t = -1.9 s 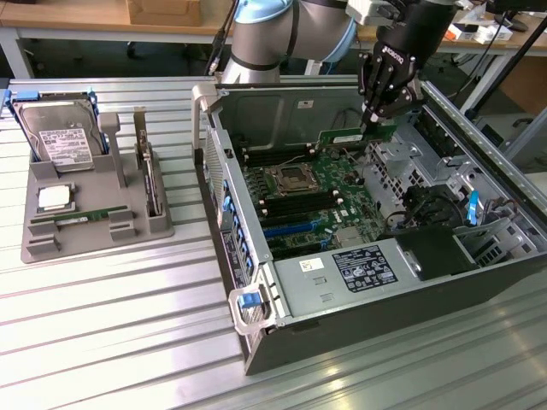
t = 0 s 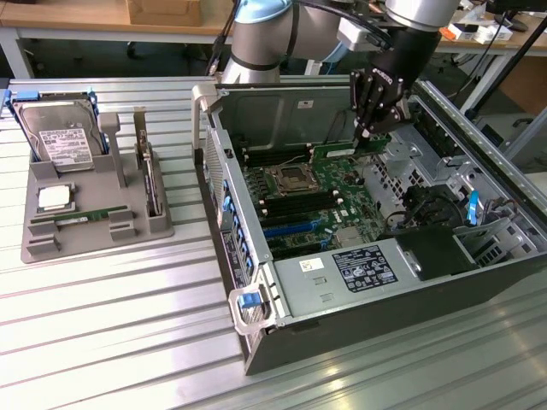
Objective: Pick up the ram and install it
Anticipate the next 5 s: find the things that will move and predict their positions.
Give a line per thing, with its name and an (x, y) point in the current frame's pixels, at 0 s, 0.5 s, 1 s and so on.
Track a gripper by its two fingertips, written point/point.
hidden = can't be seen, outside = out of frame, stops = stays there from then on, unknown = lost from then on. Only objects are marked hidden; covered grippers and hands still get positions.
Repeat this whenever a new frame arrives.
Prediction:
green RAM stick: (350, 149) (348, 153) (347, 155) (345, 158) (344, 161) (342, 164) (341, 168) (338, 171) (337, 174) (336, 177) (334, 180)
gripper: (356, 145)/(357, 145) (355, 148)/(355, 149) (353, 150)/(354, 151) (352, 153)/(352, 154) (350, 156)/(351, 156) (348, 160)/(349, 160) (346, 164)/(347, 164) (345, 166)/(346, 167) (343, 170)/(344, 171) (342, 173)/(342, 174) (340, 176)/(341, 177)

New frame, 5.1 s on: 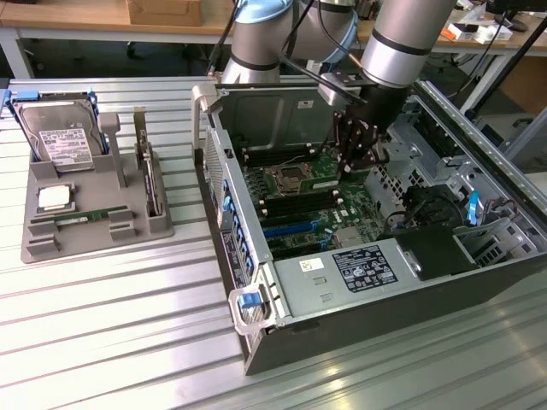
green RAM stick: (334, 181) (332, 182) (328, 184) (324, 187) (320, 190) (316, 192) (312, 194) (309, 197) stops
gripper: (340, 177)/(340, 177) (338, 178)/(339, 179) (334, 180)/(335, 180) (330, 182)/(330, 183) (326, 185)/(327, 186) (323, 188)/(324, 189) (317, 191)/(317, 192) (315, 193)/(315, 194) stops

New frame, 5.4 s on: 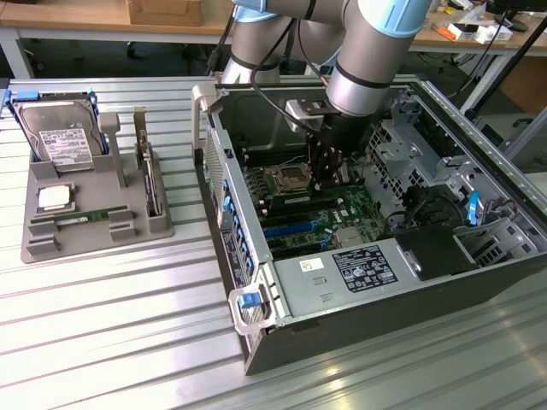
gripper: (312, 193)/(312, 194) (312, 195)/(313, 196) (312, 196)/(313, 196) (311, 197)/(312, 198) (311, 197)/(311, 198) (311, 197)/(311, 197) (311, 197)/(311, 198) (311, 193)/(313, 197) (321, 192)/(321, 192) (343, 189)/(343, 189) (361, 183)/(361, 183)

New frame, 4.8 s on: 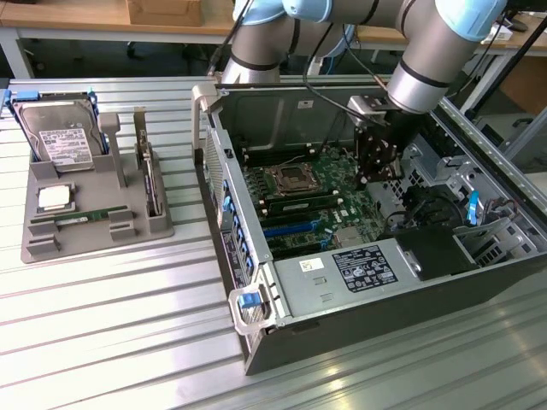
gripper: (357, 186)/(357, 186) (364, 177)/(364, 177) (366, 173)/(366, 173) (360, 175)/(360, 175) (343, 183)/(343, 183) (338, 190)/(338, 190) (336, 196)/(336, 196) (339, 189)/(339, 190) (319, 192)/(319, 192) (294, 196)/(294, 196) (279, 202)/(279, 202)

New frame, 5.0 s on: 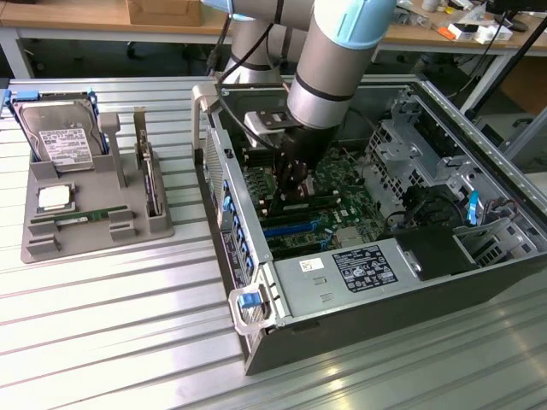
gripper: (279, 202)/(279, 202) (278, 205)/(278, 205) (288, 196)/(289, 196) (318, 190)/(319, 190) (344, 184)/(344, 184) (358, 177)/(358, 177) (363, 166)/(364, 166) stops

